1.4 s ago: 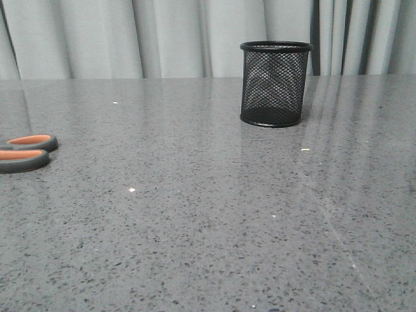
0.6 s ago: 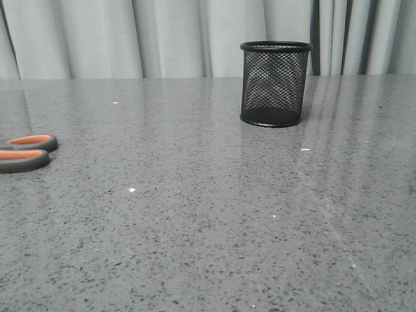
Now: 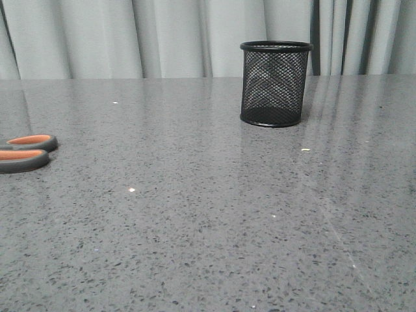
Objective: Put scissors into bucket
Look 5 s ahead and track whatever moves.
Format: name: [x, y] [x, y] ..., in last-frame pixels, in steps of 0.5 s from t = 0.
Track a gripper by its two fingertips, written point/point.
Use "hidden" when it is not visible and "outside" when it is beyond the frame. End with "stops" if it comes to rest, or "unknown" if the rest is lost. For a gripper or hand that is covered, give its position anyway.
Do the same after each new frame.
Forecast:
grey and orange scissors: [23, 153] [23, 153] [23, 153] [23, 153] [23, 153] [23, 153] [23, 153] [23, 153] [21, 155] [22, 156] [27, 115]

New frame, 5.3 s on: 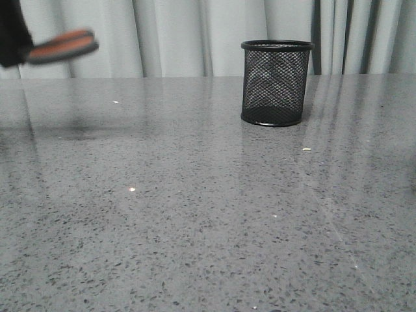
grey and orange scissors: [32, 54] hidden hidden hidden hidden hidden hidden hidden [309, 11] [305, 18] [305, 25]
robot's left gripper: [8, 53]/outside outside outside outside outside outside outside outside stops

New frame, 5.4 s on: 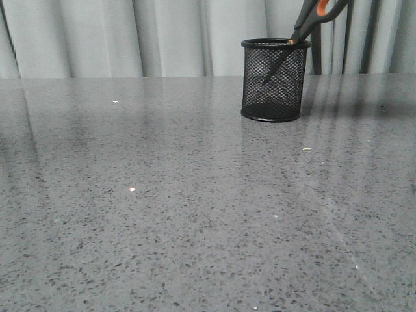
grey and orange scissors: [300, 31] [291, 44] [299, 43] stops

